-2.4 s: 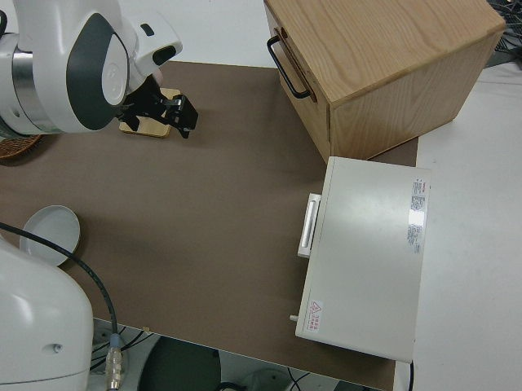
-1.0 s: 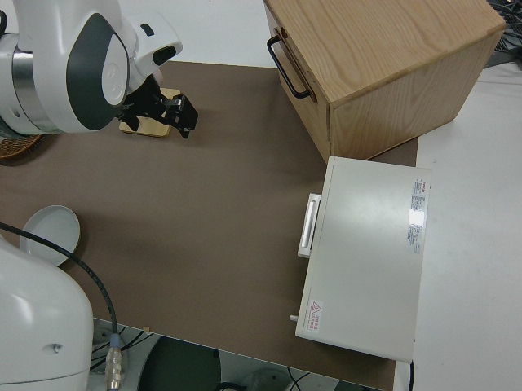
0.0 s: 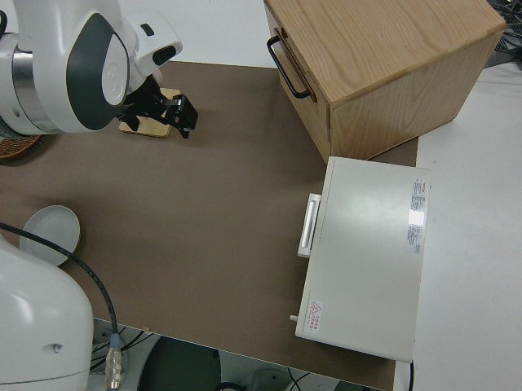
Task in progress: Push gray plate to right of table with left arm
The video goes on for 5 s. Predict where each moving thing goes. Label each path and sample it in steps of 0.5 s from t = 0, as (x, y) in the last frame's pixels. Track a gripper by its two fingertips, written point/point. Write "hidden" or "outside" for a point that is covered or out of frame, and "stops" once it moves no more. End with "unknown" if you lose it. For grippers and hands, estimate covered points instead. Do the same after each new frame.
gray plate: (50, 236) (50, 236) (50, 236) (50, 236) (50, 236) (51, 237) (52, 237) (52, 236) (52, 236) (65, 235) (82, 237)
left gripper: outside outside (25, 222)/(2, 224) (28, 226)/(6, 229) (31, 231)/(10, 235) (30, 232)/(16, 236) (28, 232)/(21, 235) (27, 232)/(23, 235) (27, 232)/(23, 235) (39, 234)/(35, 237) (55, 236)/(52, 239)

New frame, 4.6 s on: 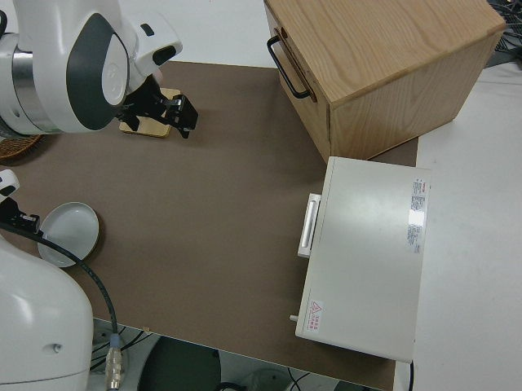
gray plate: (69, 235) (86, 238) (103, 241) (120, 244) (142, 244) (159, 244) (175, 243) (179, 242) (182, 242) stops
left gripper: (42, 235)/(38, 237) (59, 237)/(55, 240) (76, 239)/(72, 243) (93, 241)/(89, 245) (113, 242)/(110, 246) (129, 242)/(126, 246) (145, 243)/(142, 247) (150, 245)/(140, 249) (154, 248)/(135, 252) (156, 248)/(129, 252) (117, 223)/(89, 226)

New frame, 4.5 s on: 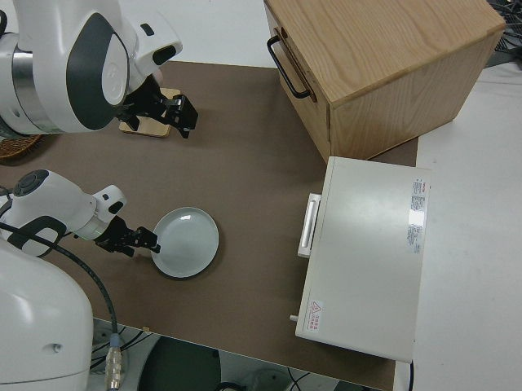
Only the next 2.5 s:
left gripper: (158, 250)/(131, 254) (120, 225)/(91, 228) (81, 199)/(51, 202) (45, 175)/(14, 178) outside outside

